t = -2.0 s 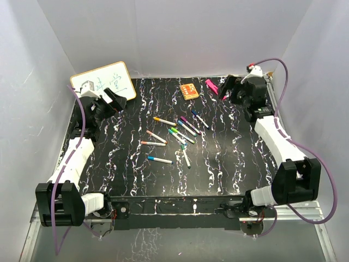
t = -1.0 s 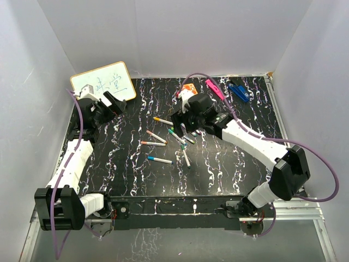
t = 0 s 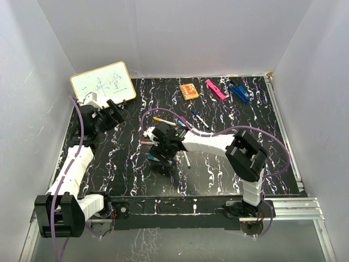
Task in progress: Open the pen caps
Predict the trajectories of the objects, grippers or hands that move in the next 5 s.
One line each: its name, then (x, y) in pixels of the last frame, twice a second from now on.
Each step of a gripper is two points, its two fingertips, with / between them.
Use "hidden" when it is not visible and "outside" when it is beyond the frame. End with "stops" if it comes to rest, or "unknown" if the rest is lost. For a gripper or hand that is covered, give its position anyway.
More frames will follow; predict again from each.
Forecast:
white marker with light blue end: (161, 160) (161, 160) (161, 159) (162, 147) (164, 131) (165, 117) (164, 118) (163, 118) (164, 119) stops
light blue pen cap: (151, 158) (151, 157) (152, 155) (154, 140) (158, 124) (161, 108) (159, 108) (159, 108) (160, 109) stops
robot's left gripper: (115, 119)/(128, 112) (114, 121)/(128, 113) (113, 122)/(127, 114) (120, 116)/(131, 109) (140, 108)/(146, 102) (157, 106)/(162, 103) (160, 104)/(162, 103) (161, 103)/(162, 103) (163, 104)/(163, 104) (165, 104)/(166, 104) (165, 104)/(166, 104)
robot's right gripper: (162, 163)/(168, 154) (162, 164)/(166, 158) (163, 161)/(163, 160) (160, 143)/(160, 142) (168, 118)/(168, 118) (165, 119)/(166, 119) (164, 119)/(164, 119) (163, 119)/(164, 119) (160, 120)/(167, 118) (160, 120)/(164, 119) (160, 119)/(161, 119)

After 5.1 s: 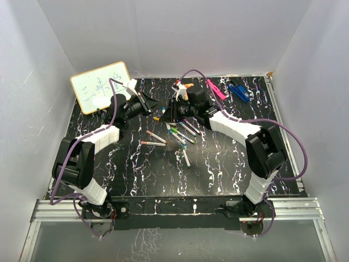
white marker with light blue end: (166, 120) (166, 120) (166, 120) (171, 122) (179, 125) (187, 127) (203, 118) (213, 115) (214, 115) (215, 116) (219, 122)
light blue pen cap: (162, 108) (162, 109) (162, 109) (159, 107) (153, 103) (147, 100) (129, 120) (131, 124) (136, 122) (142, 119) (142, 118)
robot's left gripper: (165, 104)/(166, 104) (165, 104)/(165, 104) (163, 105)/(163, 104) (162, 105)/(162, 104) (154, 93)/(154, 93) (146, 95)/(147, 95) (130, 117)/(130, 116) (130, 122)/(131, 122) (137, 119)/(138, 118) (142, 117)/(143, 116) (141, 117)/(146, 114)
robot's right gripper: (160, 119)/(161, 119) (160, 120)/(161, 120) (160, 120)/(161, 120) (160, 120)/(160, 120) (166, 128)/(167, 128) (181, 127)/(182, 127) (196, 119)/(197, 119) (209, 118)/(210, 118) (211, 118)/(212, 118) (212, 120)/(213, 120) (217, 124)/(219, 124)

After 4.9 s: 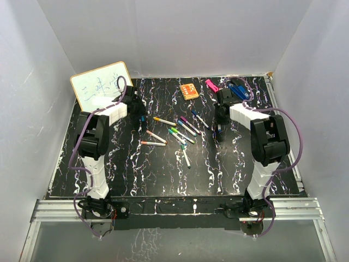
white marker with dark blue end: (201, 120) (201, 120) (201, 120) (201, 120) (201, 120) (201, 120) (200, 119) (191, 114) (177, 111) (172, 117) (171, 118)
dark blue pen cap: (194, 113) (194, 113) (194, 113) (194, 113) (194, 113) (194, 113) (196, 110) (188, 106) (173, 103) (167, 108) (166, 110)
robot's left gripper: (141, 117)/(146, 114) (136, 109)/(144, 104) (132, 110)/(143, 104) (131, 110)/(145, 101) (133, 112)/(146, 103) (134, 112)/(147, 103) (135, 111)/(148, 102) (150, 106)/(158, 97) (159, 105)/(164, 97) (164, 109)/(169, 102) (166, 108)/(169, 104)
robot's right gripper: (217, 123)/(218, 124) (218, 119)/(220, 120) (214, 118)/(224, 119) (197, 112)/(208, 110) (195, 118)/(205, 115) (197, 121)/(204, 119) (201, 121)/(201, 121) (188, 114)/(188, 114) (178, 116)/(178, 116) (173, 120)/(173, 119) (171, 121)/(172, 121)

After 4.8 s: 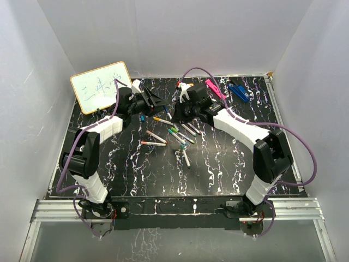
white marker with dark blue end: (171, 117) (171, 118) (171, 120) (171, 120) (173, 123) (183, 135) (199, 118) (225, 104) (230, 103) (229, 105) (219, 115)
dark blue pen cap: (166, 109) (165, 110) (166, 111) (166, 111) (166, 110) (162, 99) (144, 106) (135, 119) stops
robot's left gripper: (165, 108)/(168, 103) (168, 108)/(170, 106) (170, 108)/(170, 108) (170, 108)/(171, 107) (170, 110)/(171, 109) (164, 97)/(164, 96) (145, 103)/(146, 103) (136, 118)/(136, 118) (135, 122)/(136, 122) (136, 120)/(137, 120) (133, 120)/(141, 118)
robot's right gripper: (172, 120)/(172, 120) (171, 121)/(171, 121) (167, 122)/(175, 119) (166, 122)/(171, 121) (167, 121)/(168, 121) (178, 133)/(178, 133) (196, 116)/(196, 116) (224, 100)/(225, 100) (230, 102)/(231, 102) (230, 109)/(231, 109) (224, 114)/(224, 114)

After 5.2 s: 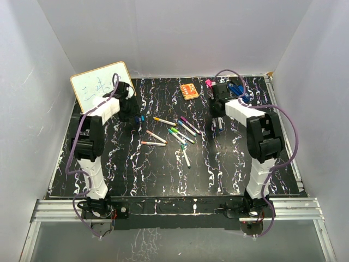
white marker with dark blue end: (214, 119) (209, 121) stops
white marker with purple end: (191, 126) (191, 126) (191, 126) (191, 126) (191, 126) (191, 126) (191, 126) (191, 126) (191, 124) (187, 118) (174, 115)
purple pen cap: (184, 119) (184, 119) (184, 119) (184, 119) (184, 119) (184, 119) (184, 119) (184, 119) (185, 116) (182, 110) (169, 107)
robot's left gripper: (130, 120)/(139, 117) (126, 110)/(136, 106) (126, 111)/(136, 107) (128, 114)/(139, 110) (132, 107)/(146, 101) (133, 107)/(147, 100) (133, 107)/(147, 101) (132, 107)/(146, 101) (134, 106)/(147, 99) (149, 108)/(157, 99) (161, 108)/(169, 100)
robot's right gripper: (212, 116)/(213, 116) (207, 118)/(208, 118) (205, 118)/(210, 117) (193, 113)/(203, 110) (185, 116)/(195, 112) (187, 119)/(195, 116) (187, 122)/(194, 119) (188, 126)/(193, 123) (190, 124)/(190, 124) (187, 112)/(187, 112) (173, 116)/(173, 116)

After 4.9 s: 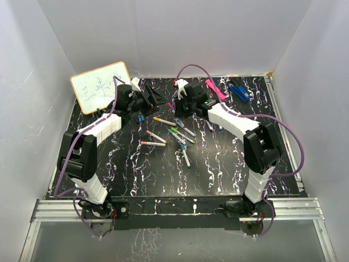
white marker with purple end: (176, 115) (170, 116) (169, 116) (168, 116) (168, 116) (169, 116) (171, 116) (174, 116) (185, 118) (201, 109) (210, 111)
purple pen cap: (170, 106) (164, 108) (163, 108) (163, 107) (163, 107) (163, 107) (165, 106) (167, 102) (159, 98) (140, 107) (133, 115)
robot's left gripper: (160, 108)/(168, 100) (163, 108)/(170, 101) (166, 106)/(170, 102) (168, 104)/(168, 104) (168, 104)/(168, 104) (168, 104)/(168, 104) (169, 105)/(170, 104) (168, 104)/(169, 103) (161, 86)/(161, 85) (146, 104)/(147, 104) (133, 114)/(134, 114)
robot's right gripper: (175, 114)/(176, 114) (169, 115)/(169, 115) (165, 113)/(166, 113) (165, 112)/(165, 112) (160, 111)/(169, 106) (161, 112)/(168, 109) (162, 111)/(164, 111) (164, 111)/(164, 111) (179, 127)/(180, 127) (199, 106)/(200, 106) (206, 107)/(207, 106)

